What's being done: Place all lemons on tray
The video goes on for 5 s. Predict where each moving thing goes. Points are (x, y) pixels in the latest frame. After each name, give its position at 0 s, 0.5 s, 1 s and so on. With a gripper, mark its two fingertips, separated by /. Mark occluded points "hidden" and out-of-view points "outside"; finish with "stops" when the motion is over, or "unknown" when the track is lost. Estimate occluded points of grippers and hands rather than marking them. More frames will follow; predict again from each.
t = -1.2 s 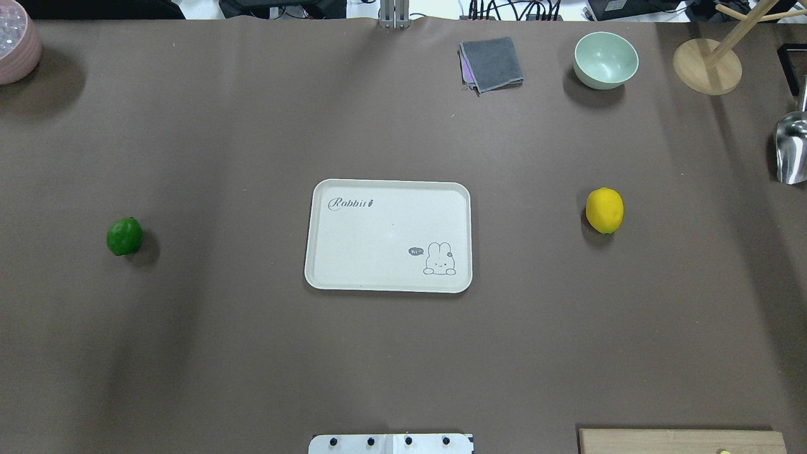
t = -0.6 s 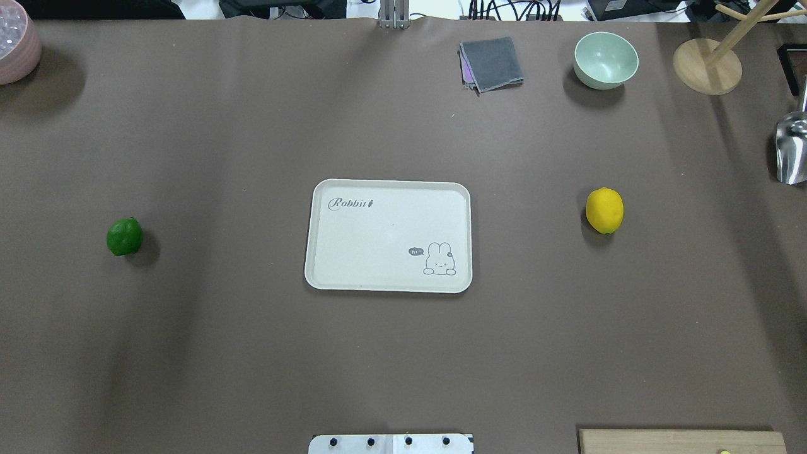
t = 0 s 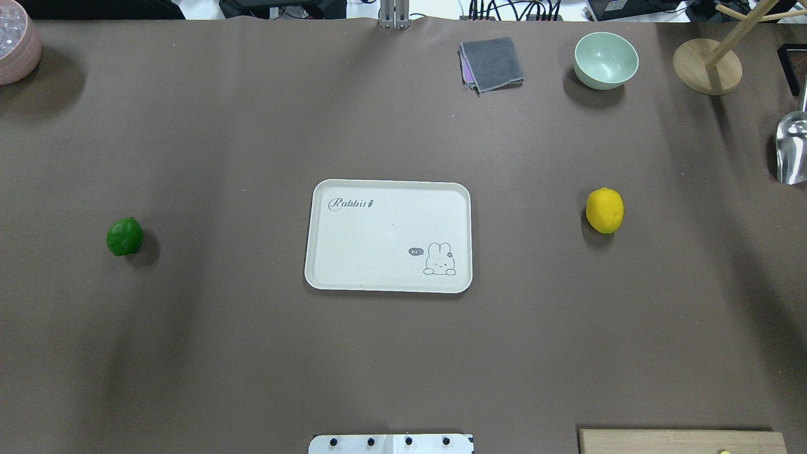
green lime: (125, 236) (125, 236) (125, 236) (125, 236) (125, 236) (125, 236) (125, 236) (125, 236) (125, 236) (124, 233) (171, 199)
yellow lemon: (604, 211) (604, 211) (604, 211) (604, 211) (604, 211) (604, 211) (601, 207) (591, 201) (539, 182) (480, 204) (457, 218)
robot's left gripper: outside outside (15, 166)/(68, 156) (94, 186)/(143, 185) (102, 201)/(150, 202) (85, 215)/(132, 216) (95, 218)/(140, 219) (99, 229)/(144, 230) (104, 237)/(145, 238) (116, 244)/(139, 243) (150, 211)/(173, 208)
robot's right gripper: outside (711, 158)/(757, 157) (644, 161)/(687, 156) (611, 177)/(652, 173) (594, 194)/(636, 192) (587, 211)/(628, 209) (589, 219)/(622, 217) (581, 209)/(609, 206) (524, 189)/(553, 186) (467, 210)/(495, 205) (441, 226)/(469, 220)

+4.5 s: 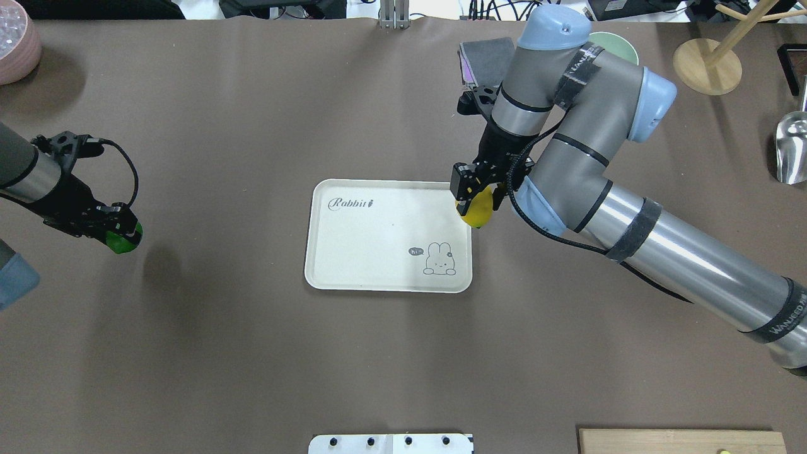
green lime: (124, 233) (175, 197) (243, 207) (312, 223) (356, 233) (362, 234) stops
yellow lemon: (475, 206) (456, 219) (453, 223) stops
robot's left gripper: (115, 242)/(138, 241) (158, 207)/(181, 204) (248, 211)/(273, 211) (318, 236)/(343, 235) (347, 241)/(372, 239) (338, 234)/(375, 234) (287, 206)/(333, 203) (158, 163)/(210, 160) outside/(49, 144) outside outside
robot's right gripper: (464, 212)/(492, 207) (440, 226)/(468, 221) (441, 234)/(469, 228) (438, 228)/(479, 221) (459, 203)/(499, 197) (518, 179)/(555, 171) (596, 194)/(631, 186) (692, 188)/(733, 181) (782, 190)/outside outside outside

